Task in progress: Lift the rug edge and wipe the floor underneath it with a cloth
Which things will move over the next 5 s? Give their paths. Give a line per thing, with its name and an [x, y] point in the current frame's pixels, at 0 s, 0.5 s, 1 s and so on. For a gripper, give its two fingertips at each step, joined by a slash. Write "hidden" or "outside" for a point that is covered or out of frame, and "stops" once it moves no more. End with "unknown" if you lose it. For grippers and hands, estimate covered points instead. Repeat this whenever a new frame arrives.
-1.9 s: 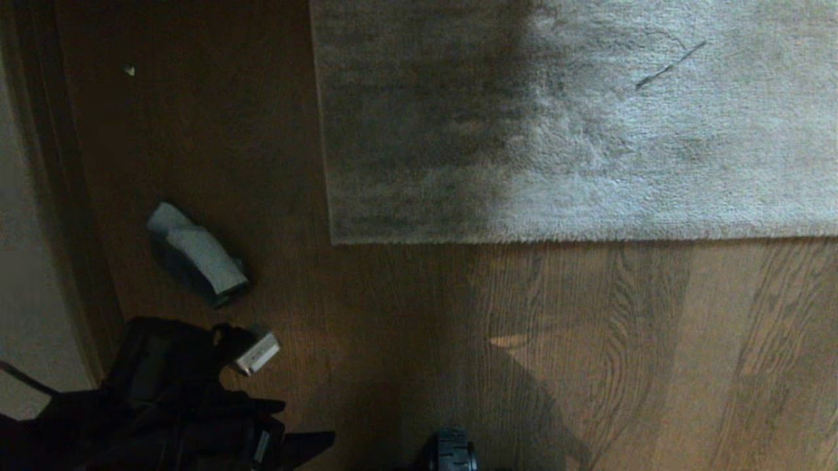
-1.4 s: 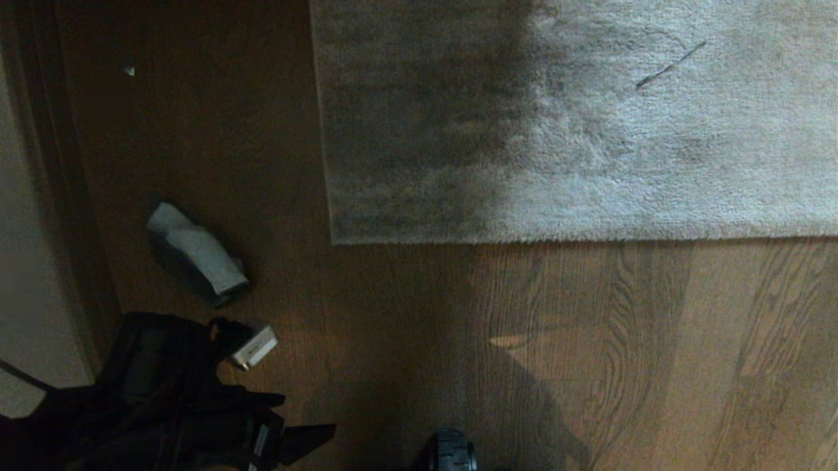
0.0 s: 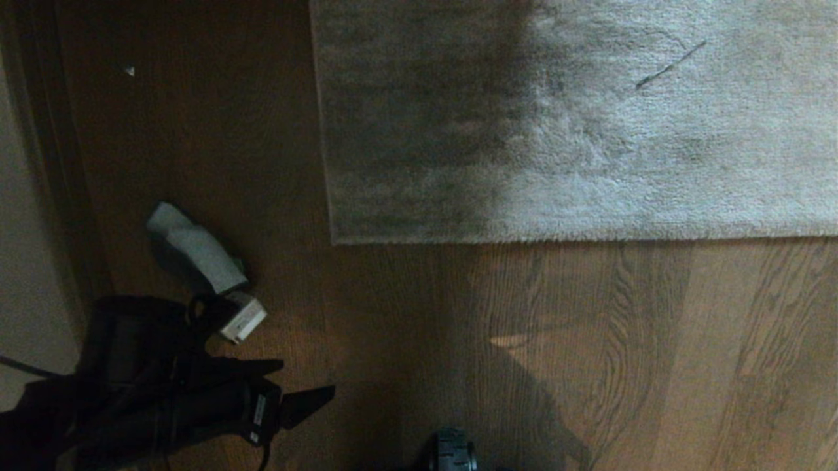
robot's left gripper: [281, 369]/[335, 394] [233, 297]/[294, 304] [163, 275]/[234, 271] [112, 268]/[191, 260] [105, 246]/[181, 237] [119, 244]/[191, 236] [138, 248]/[205, 240] [151, 259]/[215, 251] [153, 255]/[216, 248] [158, 257]/[216, 250] [185, 256]/[193, 255]

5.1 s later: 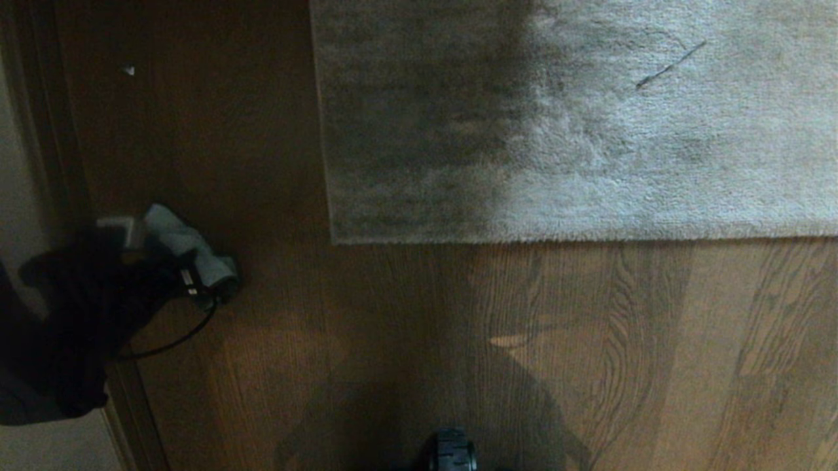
grey cloth: [191, 254] [188, 249] [185, 244] [183, 241] [186, 246] [185, 252] [166, 284] [136, 341] [111, 398] [106, 427] [98, 433]
robot's left gripper: [188, 256]/[190, 255] [187, 256]/[189, 256] [178, 250]/[180, 250] [157, 248]/[159, 248] [142, 247]/[145, 247] [161, 262]/[164, 262] [142, 291]/[145, 291] [97, 350]/[101, 349] [67, 429]/[72, 429] outside outside

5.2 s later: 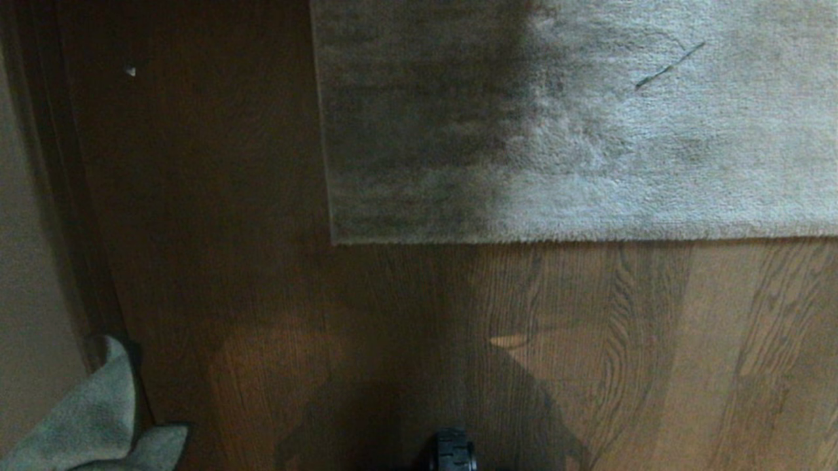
robot's right gripper: outside outside outside outside outside outside outside [831, 416]/[832, 415] [701, 339]/[702, 338] [553, 308]/[554, 307] [487, 280]/[488, 280]

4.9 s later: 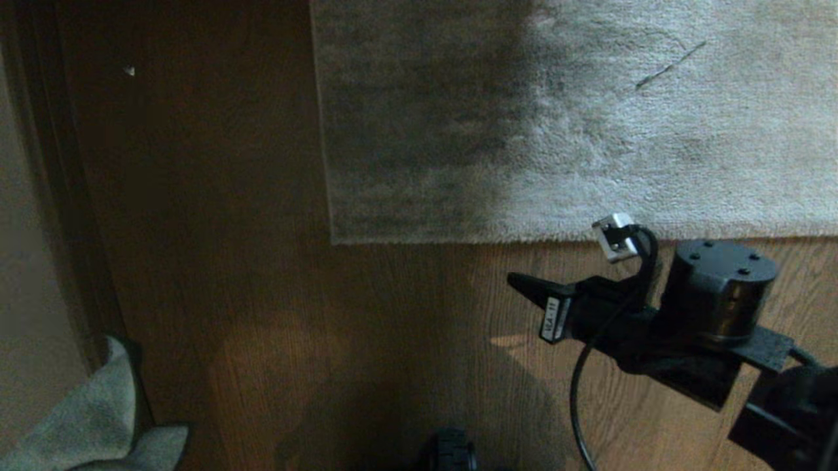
robot's right gripper: [494, 280]/[495, 279] [487, 300]/[488, 300] [472, 320]/[497, 321] [460, 310]/[505, 316] [449, 309]/[502, 317] [452, 287]/[507, 296] [449, 255]/[505, 263] [440, 245]/[493, 256] [432, 235]/[484, 249] [430, 239]/[480, 254] [431, 230]/[480, 246]

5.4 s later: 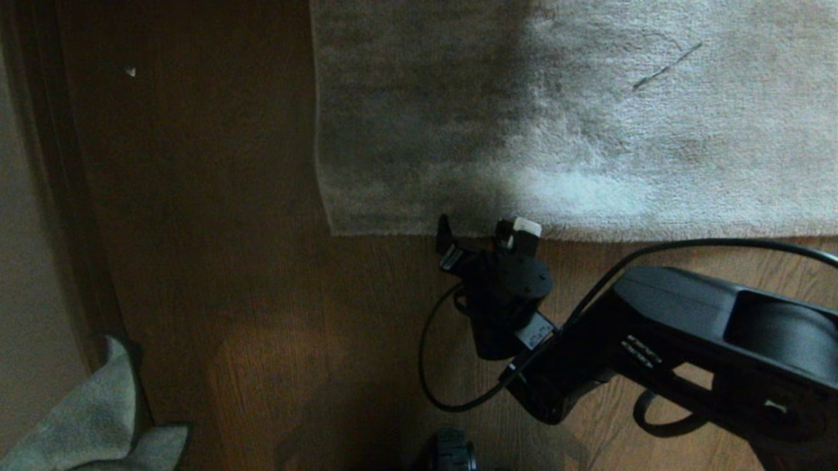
robot's right gripper: [432, 216]/[482, 232] [433, 201]/[483, 219] [434, 190]/[486, 207] [433, 176]/[487, 195] [432, 185]/[487, 202] [451, 204]/[508, 217] [450, 208]/[505, 224] [418, 239]/[473, 252] [407, 242]/[460, 254] [406, 243]/[459, 254] [415, 228]/[466, 241]

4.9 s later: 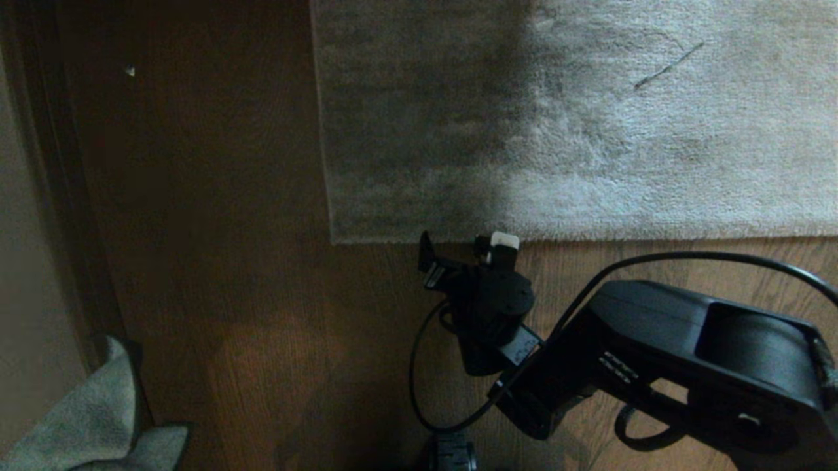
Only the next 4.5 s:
light grey rug: [579, 119] [582, 115] [588, 109] [595, 104] [604, 100] [613, 96] stops
robot's right gripper: [412, 233]/[464, 244] [420, 211]/[471, 225] [447, 183]/[498, 199] [468, 156]/[522, 174] [458, 129]/[516, 151] [415, 100]/[479, 126] [383, 92]/[452, 122] [366, 96]/[436, 127] [355, 77]/[425, 114] [352, 63]/[422, 104]

